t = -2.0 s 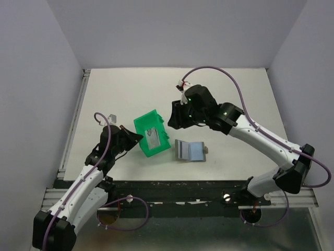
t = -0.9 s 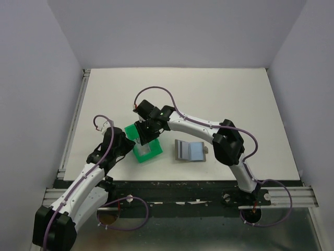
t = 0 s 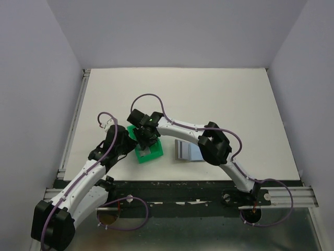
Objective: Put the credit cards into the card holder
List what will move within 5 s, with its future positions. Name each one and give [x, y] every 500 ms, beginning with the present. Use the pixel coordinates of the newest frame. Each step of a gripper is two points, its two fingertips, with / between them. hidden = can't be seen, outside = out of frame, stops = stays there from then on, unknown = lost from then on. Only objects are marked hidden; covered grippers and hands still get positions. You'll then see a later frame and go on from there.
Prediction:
green plastic bin: [145, 142] [146, 142] [146, 143] [146, 143] [146, 142] [146, 142] [146, 142] [146, 140] [144, 134] [141, 127] [137, 119]
patterned grey card: [144, 147] [144, 147] [145, 148] [144, 148] [144, 148] [146, 147] [146, 147] [150, 133] [158, 124] [167, 125] [177, 127]
grey card with black stripe: hidden hidden hidden hidden hidden hidden hidden [146, 143] [143, 139] [140, 132] [136, 124]
robot's left gripper: [136, 142]/[136, 142] [136, 142]/[136, 142] [136, 143]/[136, 143] [136, 142]/[136, 142] [136, 143]/[136, 143] [137, 143]/[137, 143] [137, 143]/[137, 143] [137, 142]/[137, 142] [131, 135]/[131, 135] [131, 135]/[131, 135] [127, 123]/[127, 123]
robot's right gripper: [144, 149]/[149, 146] [143, 147]/[151, 144] [143, 149]/[150, 146] [143, 150]/[148, 148] [144, 148]/[146, 147] [139, 147]/[141, 147] [142, 150]/[143, 149] [149, 139]/[149, 139] [169, 117]/[169, 117] [175, 120]/[180, 119] [183, 128]/[189, 127]

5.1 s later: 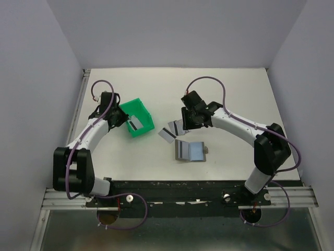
green plastic bin: [137, 118] [142, 110] stops
grey card with black stripe: [167, 135] [167, 135] [167, 135] [165, 138] [161, 144] [160, 147] [160, 149] [160, 149] [156, 158] [151, 172] [149, 178]
grey card with black stripe: [135, 123] [141, 114] [143, 113] [143, 113] [143, 113] hidden [143, 113] stops
robot's left gripper: [127, 118]/[127, 118] [125, 113]/[135, 105] [136, 136]/[139, 134] [139, 140]/[140, 139] [139, 142]/[141, 141] [148, 137]/[151, 136] [160, 133]/[166, 132] [162, 135]/[163, 135] [162, 148]/[162, 148] [155, 163]/[155, 163] [147, 166]/[150, 165]
robot's right gripper: [184, 128]/[189, 128] [181, 130]/[186, 129] [168, 128]/[172, 126] [166, 134]/[170, 132] [161, 152]/[165, 149] [167, 152]/[171, 149] [176, 147]/[180, 145] [183, 151]/[187, 149] [183, 152]/[187, 149] [184, 155]/[188, 153] [176, 159]/[180, 158]

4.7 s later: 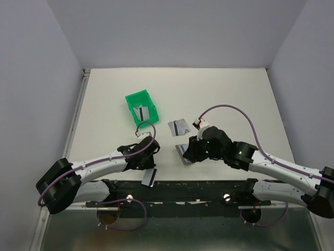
grey card with black stripe: [149, 177] [149, 179] [149, 179] [149, 180] [149, 181] [148, 180] [149, 178] [149, 177] [150, 176] [155, 165] [179, 146]
robot's left gripper: [153, 165]/[154, 165] [145, 162]/[149, 162] [142, 172]/[143, 172] [145, 173]/[145, 173] [145, 174]/[145, 174] [145, 174]/[145, 174] [145, 174]/[145, 174] [145, 174]/[145, 174] [146, 174]/[146, 174] [145, 175]/[145, 175] [154, 152]/[157, 152]
robot's right gripper: [184, 155]/[188, 153] [166, 169]/[171, 167] [151, 180]/[158, 179] [151, 184]/[158, 184] [148, 185]/[154, 185] [151, 185]/[151, 185] [153, 181]/[153, 181] [152, 179]/[152, 179] [150, 175]/[152, 176] [151, 170]/[151, 170] [184, 134]/[184, 134]

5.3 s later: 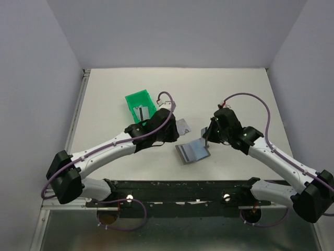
grey card with black stripe: [205, 136] [206, 139] [206, 140] [208, 144] [205, 147] [202, 147] [203, 144] [200, 144] [193, 150] [190, 151] [191, 149]
robot's left gripper: [176, 135]/[178, 135] [193, 137]/[193, 137] [195, 146]/[195, 146] [192, 155]/[192, 155] [190, 157]/[190, 157] [188, 156]/[188, 156] [188, 155]/[188, 155] [188, 156]/[188, 156] [186, 148]/[186, 148] [184, 148]/[184, 148] [182, 155]/[182, 155]
robot's right gripper: [204, 136]/[204, 136] [200, 139]/[200, 139] [205, 140]/[205, 140] [207, 143]/[207, 143] [203, 148]/[203, 148] [200, 148]/[200, 148] [201, 143]/[201, 143] [198, 142]/[198, 142] [191, 149]/[191, 149] [187, 153]/[187, 153] [189, 147]/[189, 147]

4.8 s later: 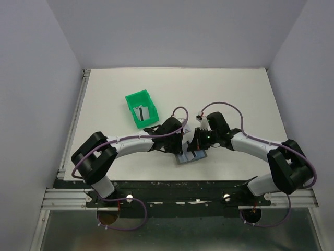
robot's left gripper: [183, 153]/[183, 153] [183, 155]/[183, 155] [183, 155]/[183, 155] [182, 155]/[182, 155] [182, 155]/[182, 155] [182, 156]/[182, 156] [179, 156]/[179, 156] [172, 157]/[172, 157] stops
robot's right gripper: [188, 150]/[188, 150] [191, 145]/[191, 145] [191, 147]/[191, 147] [190, 148]/[190, 148] [188, 148]/[188, 148] [187, 149]/[187, 149] [186, 150]/[186, 150] [185, 151]/[185, 151] [185, 151]/[185, 151] [183, 152]/[183, 152] [179, 154]/[182, 155]

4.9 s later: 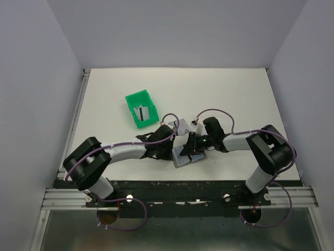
robot's right gripper: [180, 154]/[182, 155] [182, 153]/[187, 153] [188, 151]/[193, 151] [192, 151]/[197, 151] [190, 153]/[193, 153] [185, 155]/[188, 154] [186, 147]/[190, 146] [189, 143]/[195, 141] [188, 149]/[190, 149] [188, 152]/[190, 151] [186, 152]/[189, 152]

